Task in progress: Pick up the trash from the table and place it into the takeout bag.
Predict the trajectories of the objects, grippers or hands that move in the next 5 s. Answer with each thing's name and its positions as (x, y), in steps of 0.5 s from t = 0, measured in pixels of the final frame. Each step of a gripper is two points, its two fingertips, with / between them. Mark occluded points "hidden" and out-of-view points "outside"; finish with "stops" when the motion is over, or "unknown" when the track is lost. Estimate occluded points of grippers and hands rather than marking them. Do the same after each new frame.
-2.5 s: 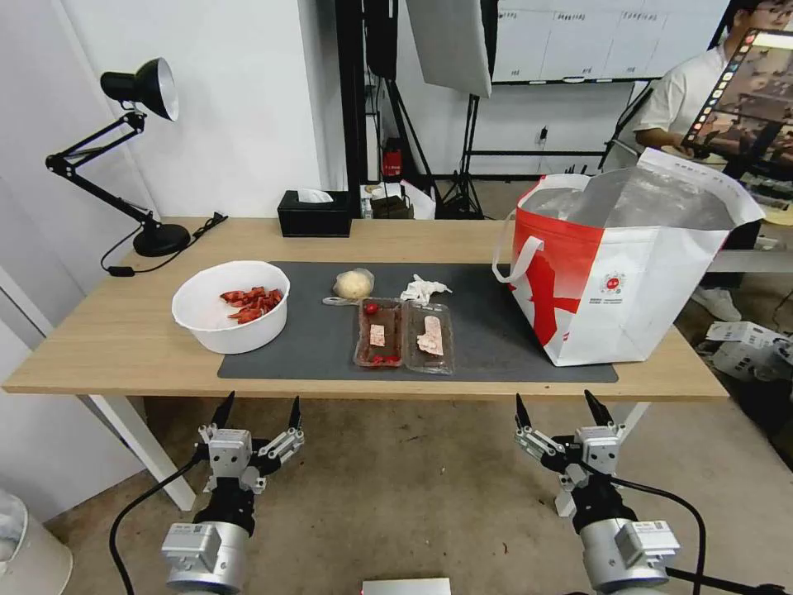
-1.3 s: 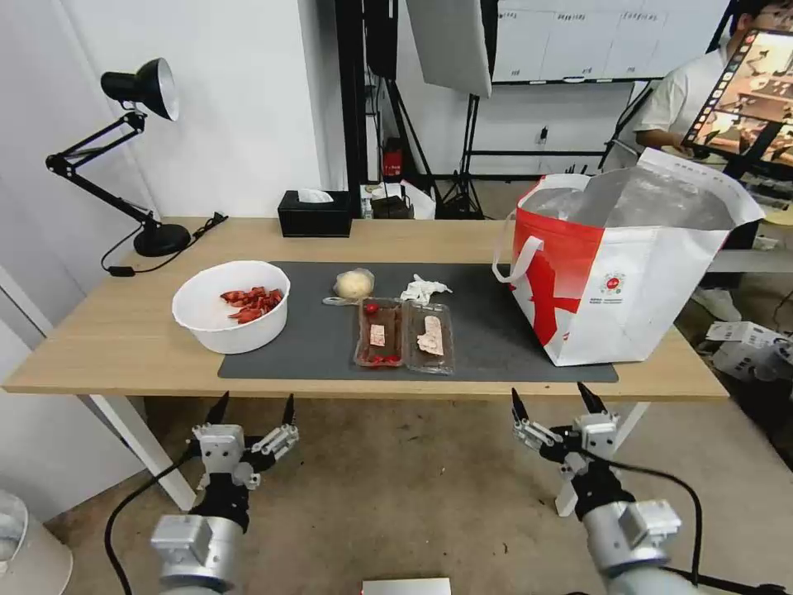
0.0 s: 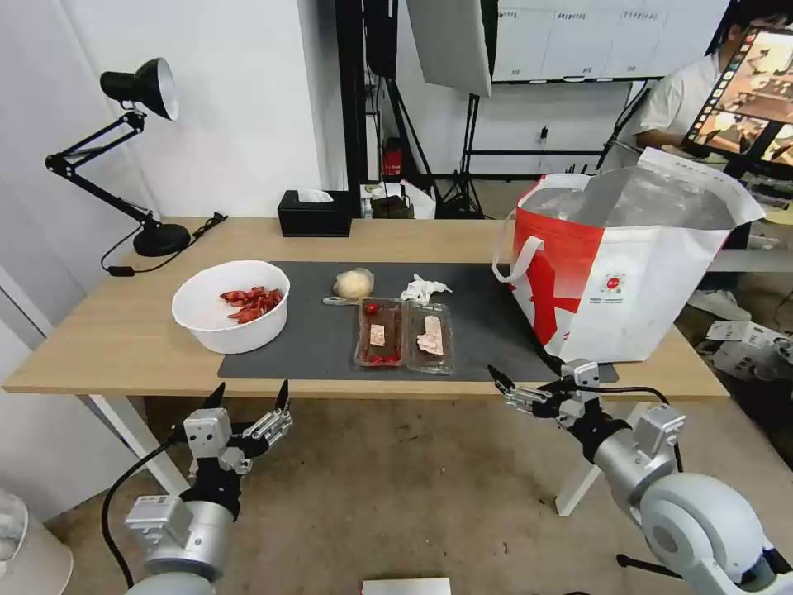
robot's right gripper: (540, 353)/(491, 367) (539, 356)/(490, 370) (536, 356)/(487, 370) (501, 371)/(460, 367) (463, 387)/(437, 359) (430, 370)/(404, 337) (420, 379)/(395, 344) (413, 378)/(390, 342) (415, 377)/(394, 339) (420, 374)/(402, 335) (426, 374)/(409, 334)

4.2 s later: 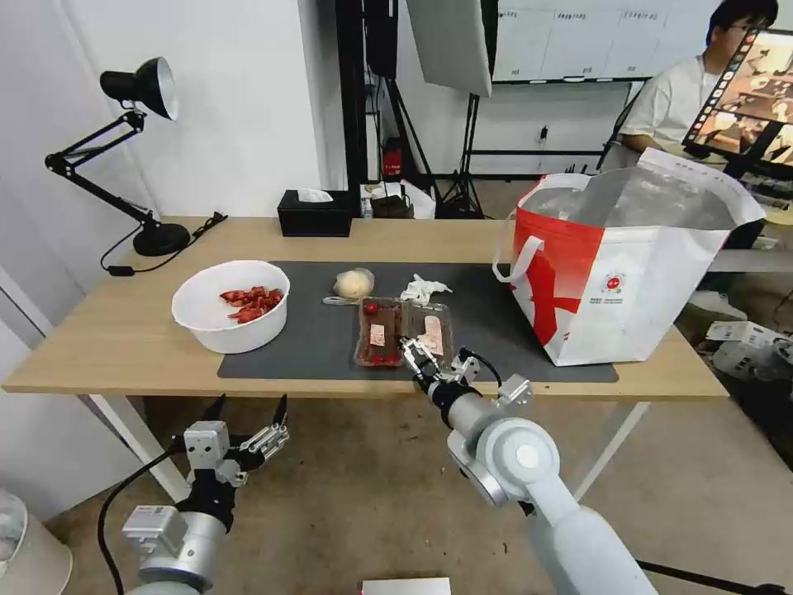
clear plastic clamshell food box: (404, 335) (404, 331) (404, 327) (404, 324) (387, 328) stops
robot's left gripper: (221, 399)/(285, 397) (220, 398)/(285, 396) (221, 398)/(285, 397) (223, 399)/(287, 397) (217, 397)/(282, 395) (214, 394)/(279, 392) (235, 379)/(291, 371) (302, 362)/(332, 336) (344, 341)/(370, 313) (344, 347)/(374, 322) (344, 355)/(377, 332)
robot's right gripper: (416, 376)/(396, 337) (422, 375)/(404, 335) (431, 370)/(414, 330) (446, 335)/(418, 308) (390, 335)/(355, 317) (392, 337)/(360, 313) (374, 274)/(352, 283) (375, 301)/(374, 302) (383, 296)/(382, 296) (385, 302)/(385, 302) (383, 304)/(383, 304)

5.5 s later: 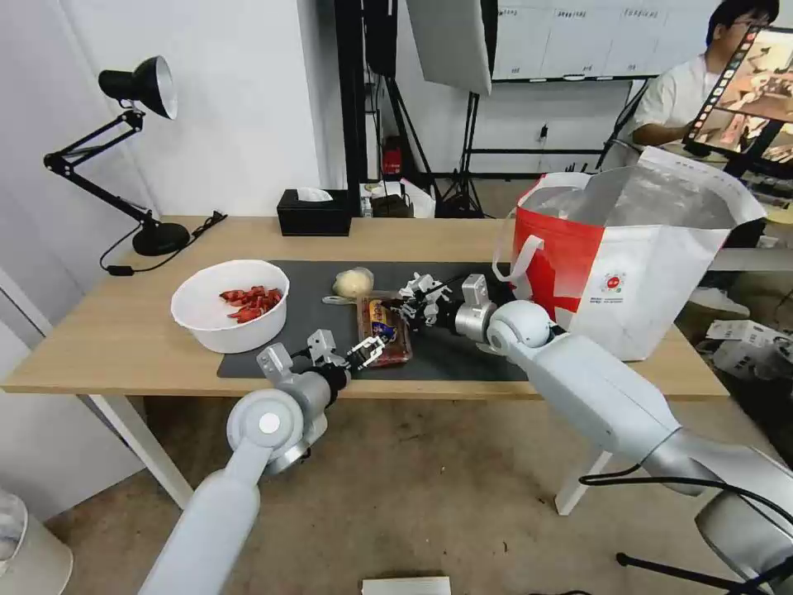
clear plastic clamshell food box: (384, 330) (384, 330) (384, 329) (378, 315) (371, 245) (463, 157) (572, 134) hidden hidden hidden hidden
robot's left gripper: (357, 359)/(390, 335) (363, 356)/(384, 341) (371, 348)/(373, 346) (369, 337)/(369, 337) (354, 275)/(354, 275) (423, 167)/(423, 167) (557, 146)/(557, 146) (569, 166)/(581, 175) (520, 157)/(564, 179) (364, 237)/(417, 259) (247, 334)/(305, 347)
robot's right gripper: (383, 304)/(383, 304) (382, 309)/(382, 309) (383, 310)/(383, 310) (396, 291)/(395, 291) (489, 274)/(464, 282) (566, 357)/(512, 369) (566, 378)/(512, 388) (557, 377)/(504, 388) (573, 374)/(517, 384) (574, 366)/(517, 375) (577, 366)/(520, 376)

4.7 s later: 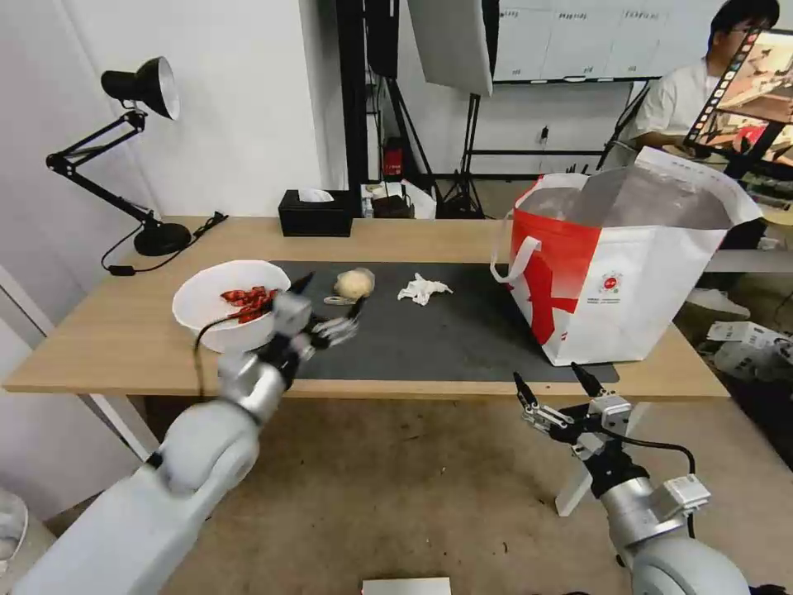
crumpled white tissue: (423, 290) (423, 290) (423, 290) (423, 290) (423, 290) (423, 290) (423, 290) (422, 290) (418, 289) (419, 284) (461, 237)
robot's left gripper: (315, 270)/(369, 292) (222, 366)/(281, 376) (215, 378)/(275, 385) (222, 382)/(280, 391) (222, 379)/(281, 388) (219, 380)/(279, 388) (219, 383)/(279, 390) (215, 385)/(275, 391) (219, 385)/(278, 392) stops
robot's right gripper: (573, 365)/(517, 375) (582, 374)/(524, 385) (577, 389)/(521, 398) (574, 391)/(518, 400) (536, 357)/(485, 372) (482, 295)/(438, 313) (442, 269)/(400, 280) (447, 273)/(407, 281) (444, 284)/(412, 289) (430, 285)/(421, 287) (447, 253)/(447, 253)

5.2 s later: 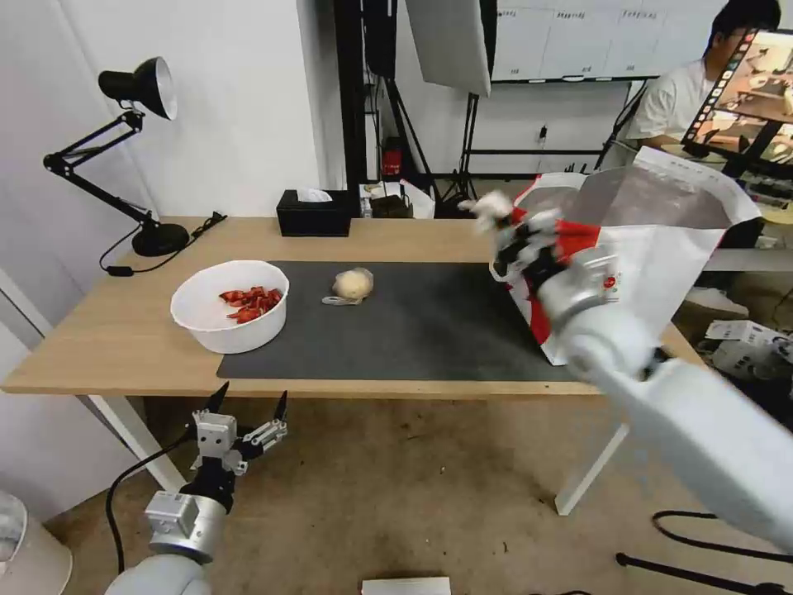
crumpled white tissue: (488, 208) (617, 167) (607, 178) hidden hidden hidden hidden hidden hidden hidden hidden
robot's right gripper: (497, 206)/(497, 206) (622, 167)/(622, 167) (636, 177)/(606, 177) (644, 185)/(581, 186) (576, 187)/(520, 191) (534, 276)/(483, 289) (555, 360)/(500, 369) (551, 367)/(497, 376) (550, 378)/(496, 385) (533, 359)/(482, 368) (446, 280)/(403, 292)

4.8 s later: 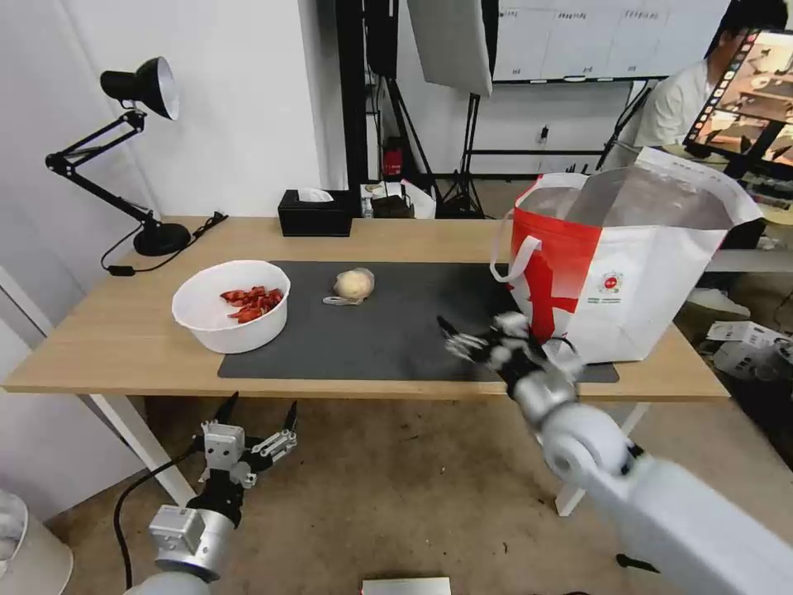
bun in clear plastic wrap: (352, 286) (351, 286) (350, 285) (351, 285) (370, 273) (429, 210) (532, 167) (606, 182) (592, 206) hidden hidden
robot's right gripper: (484, 307)/(439, 317) (407, 268)/(366, 280) (365, 262)/(327, 277) (369, 272)/(336, 286) (370, 278)/(357, 283) (387, 233)/(384, 234) (548, 124)/(544, 126) (614, 173)/(607, 174) (640, 178)/(596, 184) (644, 185)/(579, 193) (612, 178)/(550, 180)

